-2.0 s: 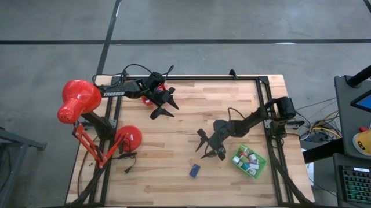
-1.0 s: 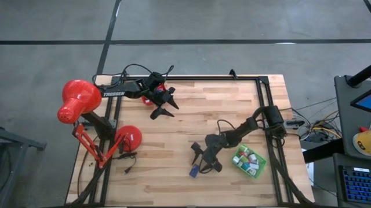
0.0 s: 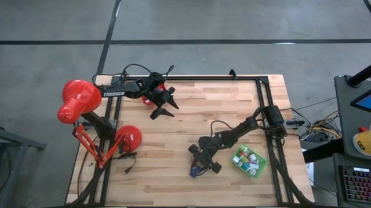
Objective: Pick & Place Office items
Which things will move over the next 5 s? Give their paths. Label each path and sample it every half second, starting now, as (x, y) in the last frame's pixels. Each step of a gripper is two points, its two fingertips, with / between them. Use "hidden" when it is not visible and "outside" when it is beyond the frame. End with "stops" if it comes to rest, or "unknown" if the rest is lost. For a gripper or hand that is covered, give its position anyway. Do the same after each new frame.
small blue box: (195, 171) (193, 166) (185, 142) (182, 105) (181, 101) (182, 100) (184, 103) stops
robot's left gripper: (178, 109)/(174, 117) (178, 109)/(174, 117) (178, 109)/(174, 117) (178, 109)/(174, 117) (178, 109)/(174, 117) (178, 109)/(174, 117) (178, 109)/(174, 117) (179, 109)/(175, 116) (179, 105)/(177, 112) (175, 94)/(175, 102) (178, 99)/(177, 107)
robot's right gripper: (198, 172)/(192, 167) (195, 168)/(191, 164) (186, 145)/(184, 140) (182, 110)/(182, 105) (181, 103)/(182, 98) (183, 104)/(183, 99) (185, 106)/(186, 102) stops

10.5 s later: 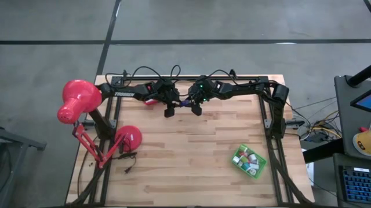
robot's left gripper: (181, 102)/(181, 106) (181, 102)/(181, 106) (178, 101)/(177, 105) (178, 103)/(177, 107) (178, 104)/(176, 108) (178, 104)/(176, 109) (178, 105)/(177, 109) (180, 100)/(177, 112) (180, 99)/(177, 112) (180, 98)/(177, 112) (183, 97)/(181, 111)

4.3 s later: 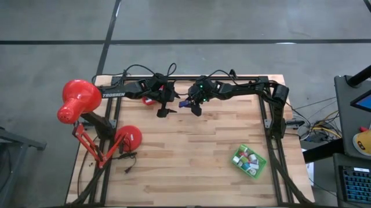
robot's left gripper: (180, 98)/(177, 112) (181, 98)/(178, 111) (183, 100)/(181, 113) (185, 101)/(182, 114) (186, 100)/(183, 114) (185, 102)/(184, 112) (184, 102)/(183, 109) stops

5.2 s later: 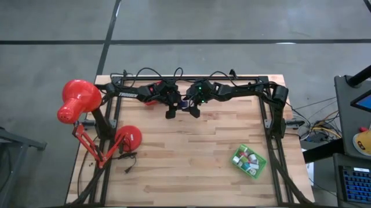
small blue box: (183, 105) (177, 101) (166, 86) (159, 84) (158, 89) (159, 91) (160, 93) stops
robot's left gripper: (183, 104)/(183, 109) (177, 100)/(177, 105) (164, 83)/(166, 88) (157, 84)/(160, 88) (155, 90)/(158, 94) (155, 91)/(158, 95) (157, 92)/(160, 98) (156, 91)/(161, 99) (155, 90)/(161, 99) (164, 79)/(169, 88) (180, 78)/(179, 89)

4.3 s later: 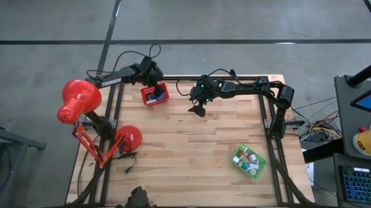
robot's left gripper: (159, 81)/(165, 91) (177, 78)/(177, 89) (179, 81)/(178, 92) (179, 80)/(178, 92) (179, 81)/(178, 93) (171, 76)/(169, 88) (161, 82)/(160, 96) (154, 96)/(152, 108) (153, 107)/(148, 121) (153, 110)/(146, 125) (153, 110)/(147, 124)
robot's right gripper: (188, 111)/(189, 101) (188, 111)/(189, 101) (192, 116)/(190, 105) (200, 125)/(191, 115) (195, 124)/(187, 114) (208, 110)/(198, 102) (223, 113)/(212, 103) (234, 123)/(221, 114) (243, 130)/(231, 120) (247, 136)/(236, 125) (228, 95)/(231, 83)

